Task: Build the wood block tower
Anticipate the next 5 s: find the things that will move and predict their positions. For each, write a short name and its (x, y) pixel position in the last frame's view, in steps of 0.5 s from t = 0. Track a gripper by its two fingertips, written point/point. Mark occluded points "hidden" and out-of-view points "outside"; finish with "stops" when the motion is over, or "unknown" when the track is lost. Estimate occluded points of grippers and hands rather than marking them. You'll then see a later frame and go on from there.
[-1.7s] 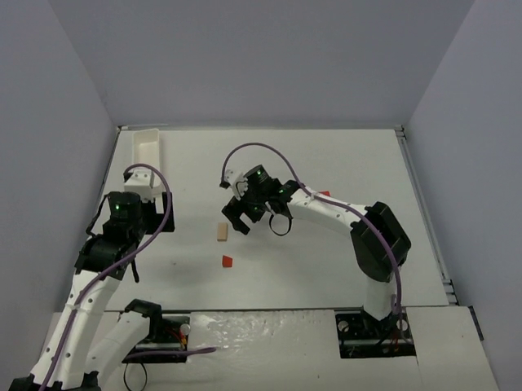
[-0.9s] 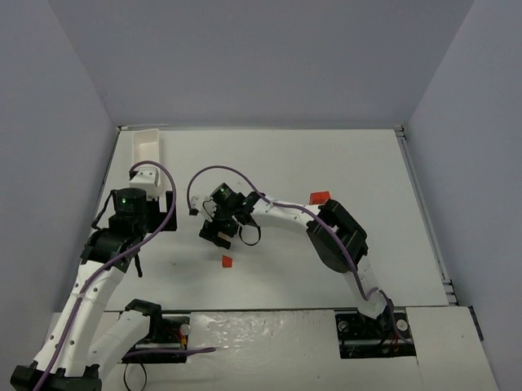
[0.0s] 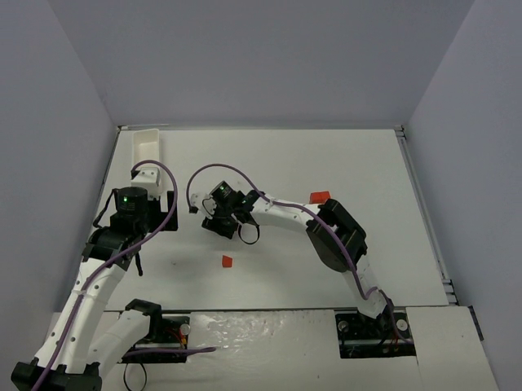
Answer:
tan rectangular wood block: hidden hidden hidden hidden hidden (257, 229) hidden hidden hidden hidden (277, 230)
robot's right gripper: (219, 234)/(222, 225) (222, 229)/(227, 218) (220, 223)/(228, 214) (214, 225)/(221, 219) (233, 226)/(235, 224) (277, 225)/(281, 221) (253, 228)/(277, 221) (246, 230)/(267, 230) (246, 227)/(265, 229) (251, 227)/(269, 228) (268, 227)/(285, 225)

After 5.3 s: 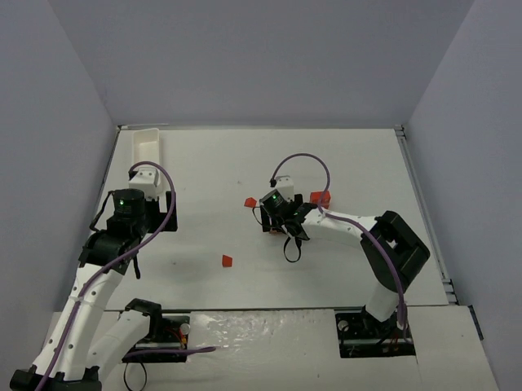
robot's right gripper: (270, 224)/(290, 221) (268, 223)/(290, 224) (269, 226)/(290, 227) (268, 228)/(288, 228) (268, 227)/(288, 227) (269, 228)/(286, 228) (269, 228)/(286, 228) (271, 226)/(286, 226) (302, 182)/(318, 182) (321, 183)/(336, 181) (317, 190)/(332, 187)

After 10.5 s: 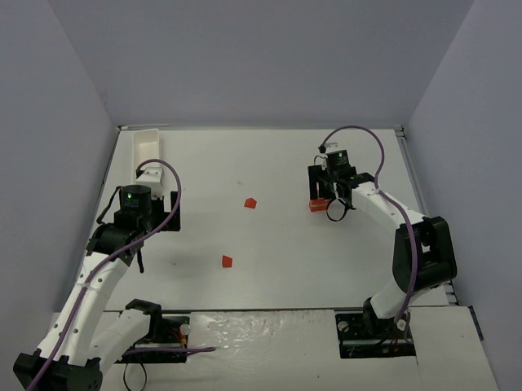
robot's right gripper: (313, 193)/(330, 191) (312, 193)/(329, 192) (312, 194)/(329, 192) (313, 186)/(331, 183) (256, 218)/(269, 205) (223, 272)/(229, 258) (221, 270)/(225, 260) (225, 262)/(227, 256) (280, 192)/(286, 190) (330, 188)/(337, 187) (328, 191)/(335, 190)

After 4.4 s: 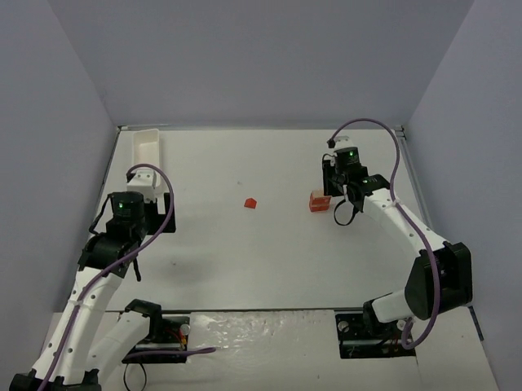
robot's left gripper: (139, 213)/(171, 214) (139, 214)/(171, 214) (139, 214)/(171, 214) (140, 214)/(171, 214) (140, 214)/(171, 214) (140, 214)/(172, 215) (140, 214)/(172, 215) (140, 214)/(172, 215) (144, 214)/(175, 215) (208, 204)/(234, 211) (239, 199)/(258, 199)
robot's right gripper: (329, 187)/(335, 186) (329, 191)/(336, 190) (327, 190)/(334, 189) (325, 191)/(332, 190) (324, 190)/(330, 189) (324, 191)/(330, 190) (324, 190)/(330, 190) (323, 190)/(330, 189) (321, 185)/(337, 183) (341, 172)/(362, 173) (342, 193)/(363, 195)

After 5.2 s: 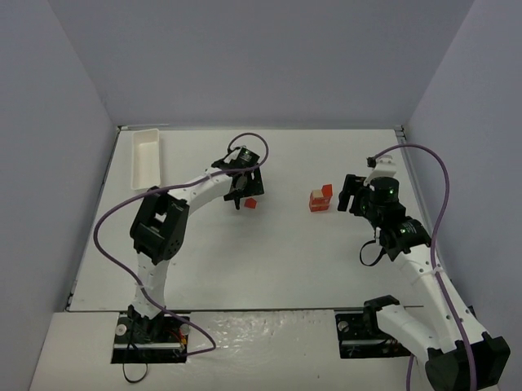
small red wedge block: (250, 203) (250, 203) (252, 212) (252, 224) (250, 231) (250, 231) hidden (254, 194) hidden hidden (263, 218)
robot's left gripper: (239, 197)/(259, 194) (240, 198)/(253, 194) (241, 210)/(253, 208) (241, 224)/(254, 223) (247, 229)/(260, 227) (250, 223)/(257, 222) (256, 199)/(261, 201) (257, 193)/(262, 197) (258, 195)/(263, 200) (255, 199)/(262, 206) (240, 213)/(258, 226)
robot's right gripper: (341, 195)/(362, 197) (340, 198)/(361, 200) (340, 198)/(361, 200) (341, 197)/(361, 199) (341, 197)/(361, 199) (332, 200)/(352, 199) (294, 181)/(308, 179) (258, 194)/(268, 194) (251, 196)/(254, 196) (252, 201)/(254, 201) (259, 214)/(261, 214)

